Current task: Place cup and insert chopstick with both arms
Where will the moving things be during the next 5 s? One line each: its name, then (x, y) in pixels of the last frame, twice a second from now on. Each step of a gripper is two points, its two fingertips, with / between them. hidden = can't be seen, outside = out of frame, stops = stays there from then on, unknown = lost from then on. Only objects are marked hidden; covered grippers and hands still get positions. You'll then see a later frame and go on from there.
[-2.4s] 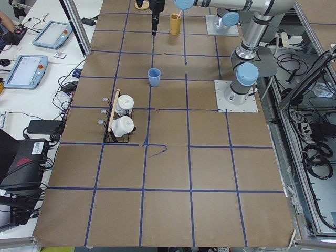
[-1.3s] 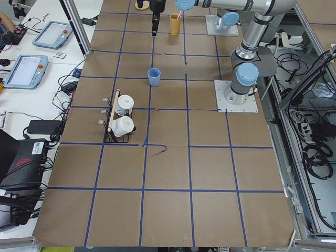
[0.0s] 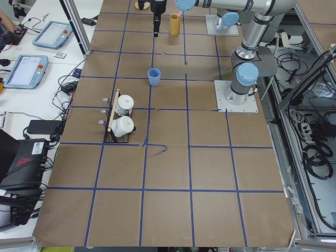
light blue cup: (154, 77) (154, 77) (154, 77) (154, 77) (154, 77) (153, 77) (152, 73) (149, 58) (146, 50) (143, 46) (142, 45)
pink chopstick: (177, 19) (177, 19) (178, 18) (179, 15) (180, 13) (180, 13) (179, 15) (178, 18) (177, 19) (176, 19) (175, 17)
robot's left gripper: (156, 38)/(156, 27) (155, 38)/(156, 27) (153, 45)/(154, 35) (150, 63)/(151, 53) (153, 73)/(154, 64) (154, 75)/(155, 71) (151, 71)/(151, 70) (147, 55)/(147, 55) (145, 42)/(145, 42) (143, 40)/(143, 40) (141, 42)/(141, 35)
robot's right gripper: outside outside outside outside outside (177, 4)/outside (182, 10)/(176, 4) (185, 13)/(179, 8) (183, 13)/(181, 10) stops

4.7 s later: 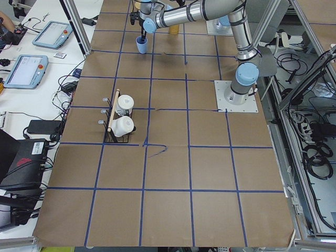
pink chopstick: (176, 19) (174, 15) (173, 11) (171, 7) hidden hidden (144, 16) (146, 25) (147, 32) (147, 34) (147, 37)
robot's left gripper: (143, 42)/(143, 39) (137, 39)/(137, 30) (137, 29)/(137, 19) (156, 28)/(156, 19) (164, 34)/(164, 24) (162, 37)/(162, 26) stops
robot's right gripper: (182, 12)/(181, 11) (180, 10)/(180, 10) (178, 2)/(177, 2) outside outside outside (153, 4)/(153, 3) (155, 19)/(155, 18) (155, 24)/(155, 23) (155, 26)/(155, 25) (155, 28)/(155, 27)

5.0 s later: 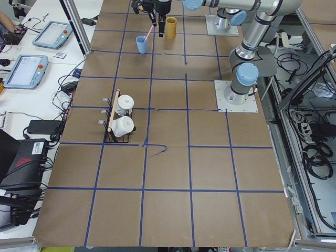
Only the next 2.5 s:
robot's right gripper: (155, 28)/(155, 27) (153, 28)/(152, 25) (147, 6)/outside outside stops

